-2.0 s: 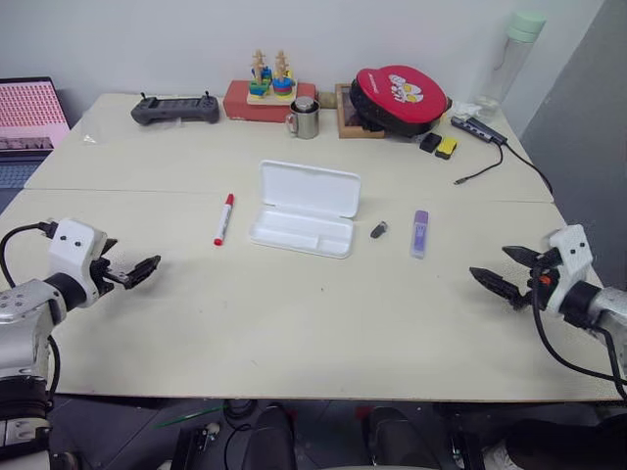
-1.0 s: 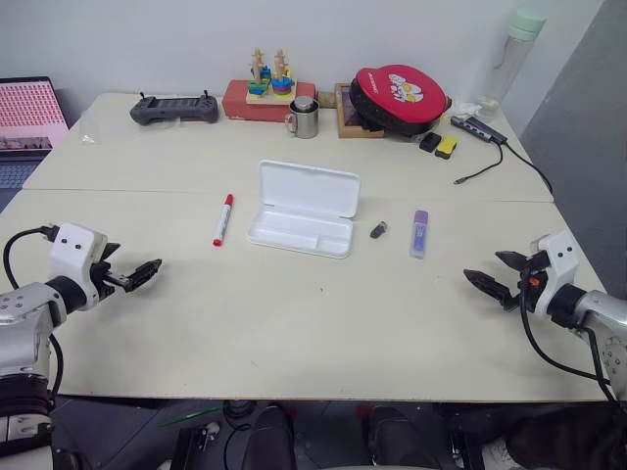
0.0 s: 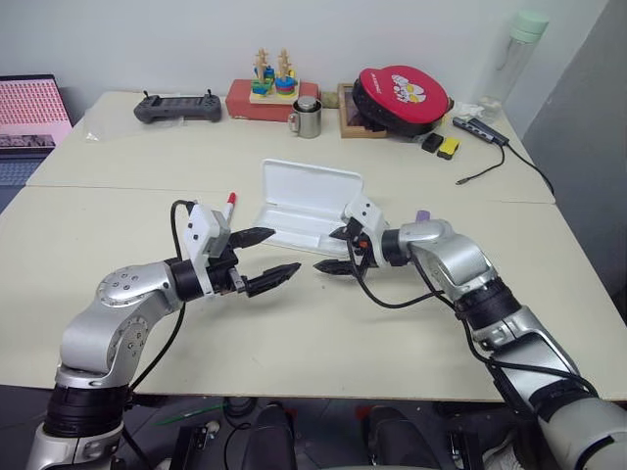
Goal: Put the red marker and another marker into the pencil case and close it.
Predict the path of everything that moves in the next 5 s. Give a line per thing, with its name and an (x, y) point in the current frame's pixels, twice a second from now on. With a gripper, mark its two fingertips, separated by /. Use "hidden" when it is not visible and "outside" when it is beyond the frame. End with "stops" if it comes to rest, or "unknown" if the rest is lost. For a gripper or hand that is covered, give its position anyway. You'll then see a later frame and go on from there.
white pencil case: (306, 210) (306, 211) (319, 205) (305, 239) stops
red marker: (224, 219) (224, 219) (224, 219) (224, 219) (224, 219) (224, 219) (224, 219) (232, 219) (274, 230) (315, 241) (315, 246)
left gripper: (275, 231)/(301, 264) (267, 227)/(294, 259) (266, 226)/(293, 258) (222, 223)/(255, 242) (194, 218)/(229, 225) (210, 222)/(241, 227) (219, 221)/(237, 226) (229, 222)/(234, 226) (265, 229)/(268, 237) (300, 236)/(303, 247) (302, 239)/(302, 265)
right gripper: (329, 234)/(313, 265) (327, 245)/(319, 262) (328, 245)/(323, 254) (325, 279)/(324, 288) (318, 215)/(304, 249) (324, 194)/(303, 230) (328, 186)/(306, 222) (334, 181)/(312, 218) (366, 183)/(341, 222) (399, 186)/(371, 225) (399, 193)/(370, 229)

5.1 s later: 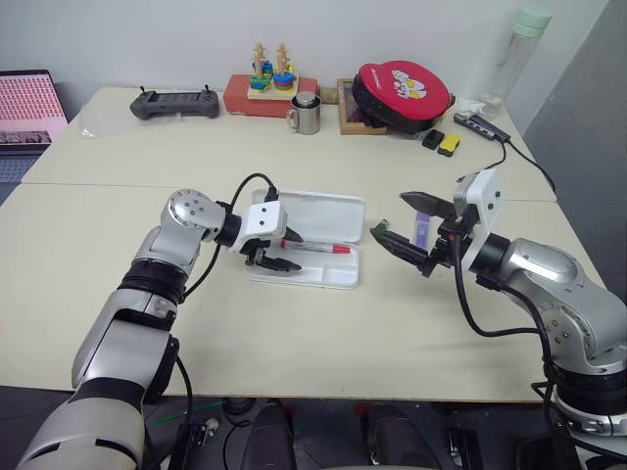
purple highlighter: (419, 234) (419, 232) (418, 231) (423, 223) (381, 217) (282, 234) (279, 257) (279, 268) stops
left gripper: (303, 240)/(302, 268) (334, 208)/(342, 245) (355, 183)/(372, 223) (348, 178)/(366, 218) (300, 197)/(318, 236) (220, 233)/(240, 271) (207, 236)/(231, 274) (225, 231)/(247, 270) (292, 215)/(311, 255) (312, 198)/(330, 236) (313, 196)/(331, 234)
right gripper: (399, 195)/(370, 230) (422, 219)/(391, 237) (434, 239)/(408, 243) (431, 231)/(415, 233) (392, 221)/(380, 229) (298, 230)/(290, 248) (294, 248)/(288, 267) (304, 235)/(294, 263) (371, 180)/(343, 207) (416, 209)/(382, 218) (391, 219)/(364, 225)

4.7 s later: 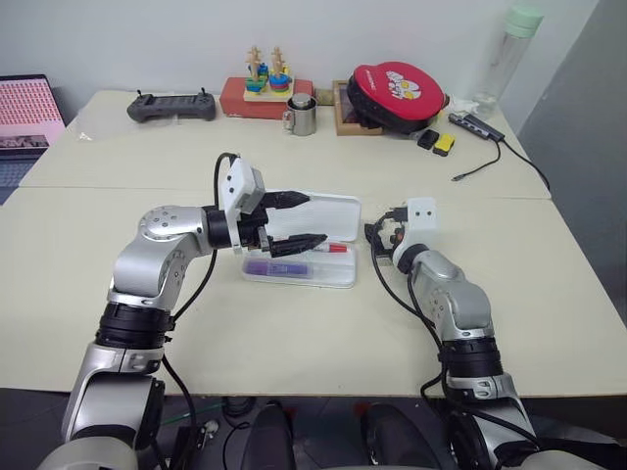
white pencil case: (305, 238) (305, 238) (305, 238) (305, 238) (305, 238) (305, 238) (305, 238) (305, 238) (302, 247) (300, 256) (301, 259)
small black USB drive: (378, 229) (378, 229) hidden (365, 223) (349, 246) (331, 266) (333, 271) (334, 274) (334, 274) (334, 274) hidden
left gripper: (311, 198)/(327, 236) (315, 194)/(333, 233) (324, 184)/(343, 224) (319, 189)/(334, 230) (300, 204)/(312, 244) (281, 205)/(295, 244) (236, 175)/(261, 206) (197, 157)/(231, 178) (207, 167)/(237, 191) (217, 177)/(244, 203) (241, 201)/(262, 231)
right gripper: (397, 215)/(365, 224) (388, 222)/(363, 226) (404, 220)/(390, 223) (389, 220)/(381, 223) (352, 243)/(345, 248) (334, 250)/(326, 257) (340, 193)/(323, 206) (346, 146)/(325, 159) (333, 190)/(320, 199) (320, 233)/(315, 239) (315, 259)/(311, 264)

